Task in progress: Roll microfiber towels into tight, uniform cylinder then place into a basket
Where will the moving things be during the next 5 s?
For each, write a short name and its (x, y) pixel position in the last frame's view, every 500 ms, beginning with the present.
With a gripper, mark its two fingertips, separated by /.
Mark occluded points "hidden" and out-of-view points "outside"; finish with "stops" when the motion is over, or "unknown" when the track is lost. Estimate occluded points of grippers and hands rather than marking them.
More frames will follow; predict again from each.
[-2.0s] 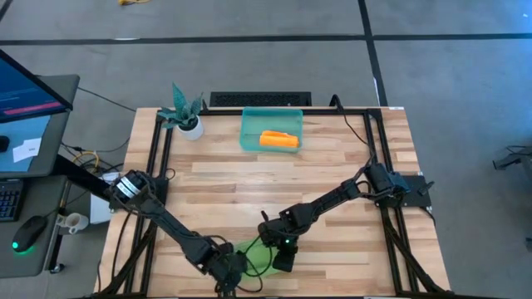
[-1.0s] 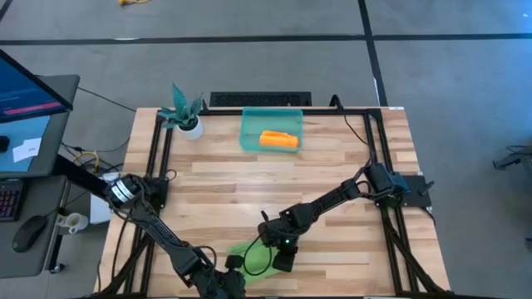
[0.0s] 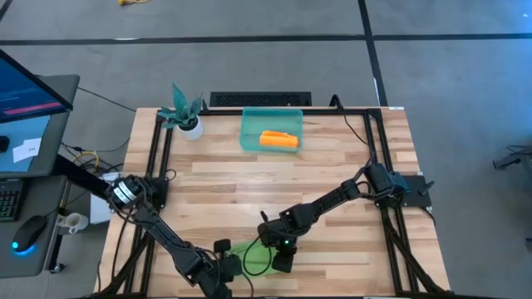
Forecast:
green microfiber towel: (251, 258) (251, 258) (250, 253) (252, 252) (252, 252) (259, 239) (263, 234) (265, 232) (266, 231) stops
robot's left gripper: (239, 270)/(239, 271) (236, 272)/(236, 273) (233, 269)/(233, 270) (233, 268)/(233, 269) (233, 268)/(233, 269) (241, 251)/(241, 252) (247, 242)/(247, 243) (250, 238)/(250, 238) stops
robot's right gripper: (283, 267)/(283, 266) (279, 267)/(281, 263) (276, 262)/(278, 257) (286, 253)/(286, 246) (280, 273)/(278, 265) (276, 266)/(275, 261) (280, 257)/(280, 256) (282, 248)/(282, 247) (280, 239)/(280, 238) (284, 251)/(284, 250) (283, 246)/(283, 245)

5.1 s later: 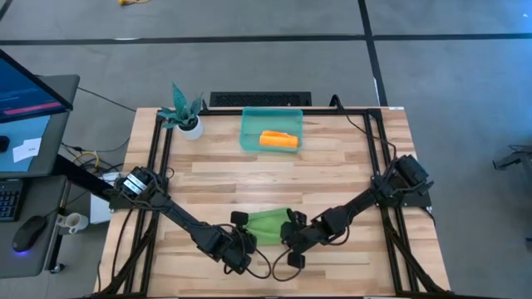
robot's right gripper: (282, 243)/(282, 243) (279, 236)/(280, 235) (276, 232)/(276, 232) (276, 226)/(276, 226) (276, 225)/(276, 225) (276, 225)/(276, 225) (275, 228)/(276, 227) (274, 230)/(277, 225) (289, 217)/(292, 211) (294, 237)/(295, 230) (284, 238)/(285, 226)

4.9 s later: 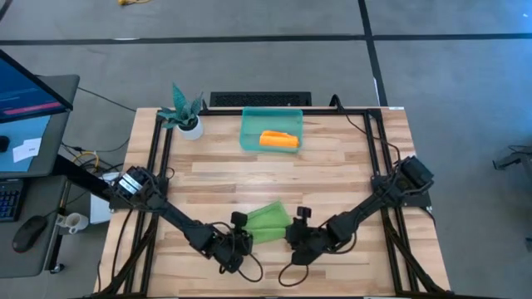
green microfiber towel: (266, 223) (266, 224) (265, 225) (265, 235) stops
robot's left gripper: (248, 238)/(247, 239) (247, 238)/(247, 239) (248, 237)/(248, 237) (250, 241)/(250, 242) (248, 239)/(248, 240) (249, 241)/(249, 242) (261, 237)/(261, 238) stops
robot's right gripper: (284, 238)/(285, 228) (283, 234)/(285, 222) (285, 236)/(286, 231) (290, 260)/(290, 259) (289, 238)/(289, 238) (288, 236)/(289, 235) (288, 236)/(288, 235) (288, 236)/(289, 235) (287, 239)/(289, 233) (295, 239)/(296, 231) (290, 264)/(288, 256)

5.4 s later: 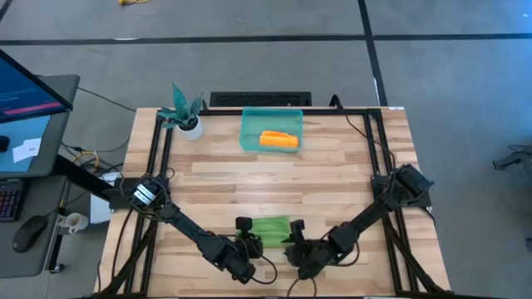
green microfiber towel: (268, 233) (267, 233) (266, 233) (265, 233) (263, 233) (263, 233) (264, 232) (265, 235) (268, 247) stops
robot's left gripper: (259, 239)/(259, 240) (259, 239)/(259, 240) (259, 238)/(259, 240) (256, 231)/(256, 240) (241, 241)/(241, 251) (240, 243)/(241, 255) (246, 232)/(246, 243) (243, 235)/(243, 238) (244, 262)/(244, 262) stops
robot's right gripper: (283, 253)/(281, 242) (286, 244)/(286, 232) (286, 241)/(286, 235) (286, 240)/(286, 237) (286, 240)/(286, 237) (286, 240)/(286, 237) (287, 240)/(287, 238) (289, 246)/(289, 244) (297, 272)/(297, 269) (294, 264)/(295, 262) (292, 255)/(293, 254)

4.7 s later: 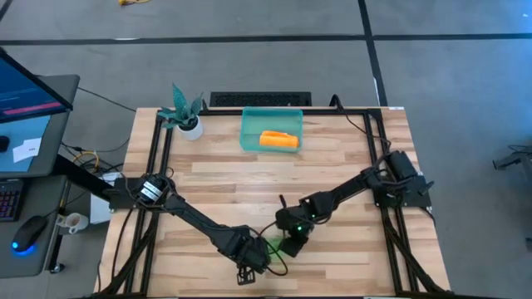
green microfiber towel: (268, 249) (268, 248) (268, 246) (268, 246) (269, 247) (269, 247) (271, 246) (273, 245) (276, 248) (280, 251) (282, 253)
robot's left gripper: (243, 261)/(243, 262) (242, 260)/(242, 263) (240, 254)/(240, 259) (238, 253)/(238, 259) (234, 251)/(233, 262) (242, 267)/(239, 279) (257, 261)/(253, 272) (253, 246)/(251, 256) (255, 249)/(253, 260) (257, 251)/(254, 261) (261, 250)/(258, 259)
robot's right gripper: (293, 257)/(294, 255) (292, 256)/(293, 255) (291, 255)/(292, 254) (290, 255)/(291, 254) (292, 255)/(293, 254) (293, 256)/(294, 255) (292, 256)/(293, 255) (292, 257)/(294, 255) (296, 261)/(297, 260) (302, 268)/(302, 266) (301, 267)/(302, 265)

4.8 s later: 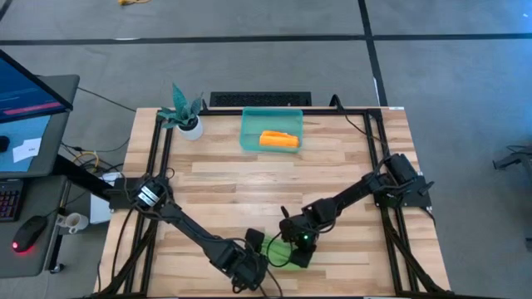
robot's left gripper: (261, 251)/(258, 262) (258, 256)/(258, 256) (251, 269)/(251, 270) (249, 269)/(249, 270) (248, 267)/(248, 274) (229, 253)/(228, 261) (254, 277)/(250, 285) (260, 265)/(257, 273) (263, 254)/(261, 262) (267, 239)/(266, 246) (265, 244)/(264, 251)

